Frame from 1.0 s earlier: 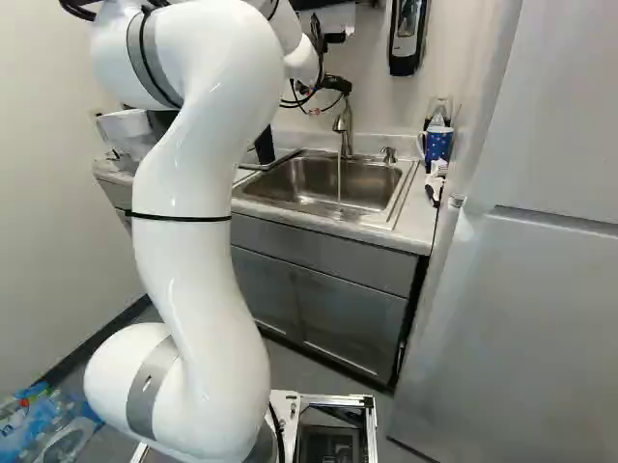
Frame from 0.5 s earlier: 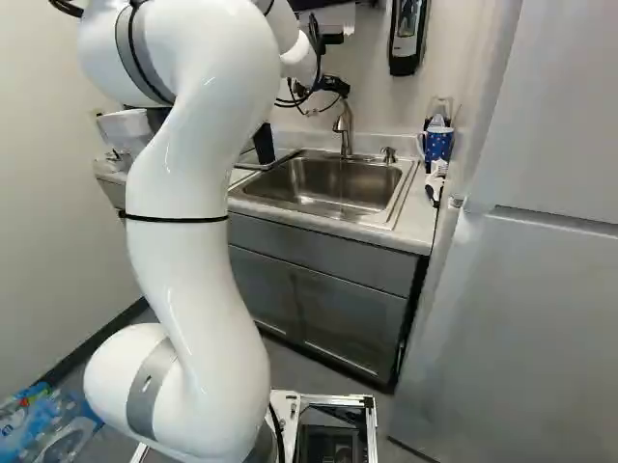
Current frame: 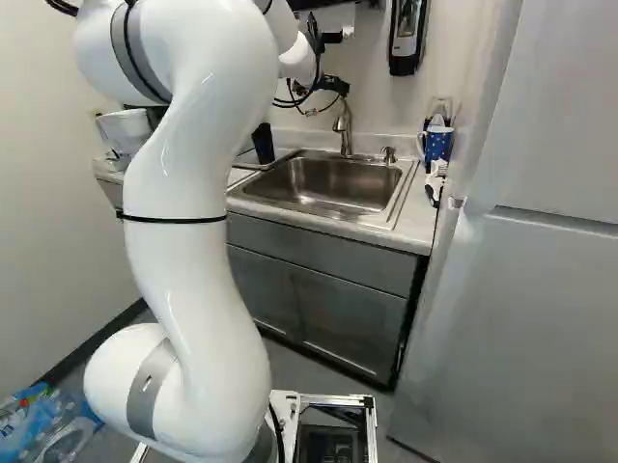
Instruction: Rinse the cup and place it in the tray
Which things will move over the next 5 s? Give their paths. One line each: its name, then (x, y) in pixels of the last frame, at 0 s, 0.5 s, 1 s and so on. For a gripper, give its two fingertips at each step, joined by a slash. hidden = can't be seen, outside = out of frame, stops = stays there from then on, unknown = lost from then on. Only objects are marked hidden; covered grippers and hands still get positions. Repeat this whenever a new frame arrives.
black two-finger gripper: (346, 95)/(300, 91) (337, 93)/(290, 89) (329, 95)/(281, 91) (327, 106)/(276, 101) (327, 122)/(274, 115) (330, 139)/(277, 128) (335, 144)/(282, 132) stops

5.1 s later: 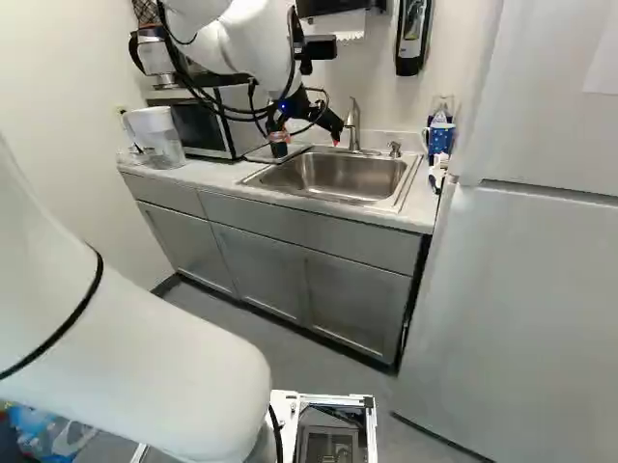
black two-finger gripper: (335, 144)/(282, 132) (335, 144)/(282, 132) (335, 144)/(282, 132) (335, 144)/(282, 132) (335, 146)/(283, 134) (334, 153)/(283, 142) (331, 162)/(281, 155) (326, 177)/(279, 170) (321, 193)/(275, 186) (316, 209)/(270, 202) (312, 219)/(266, 212)

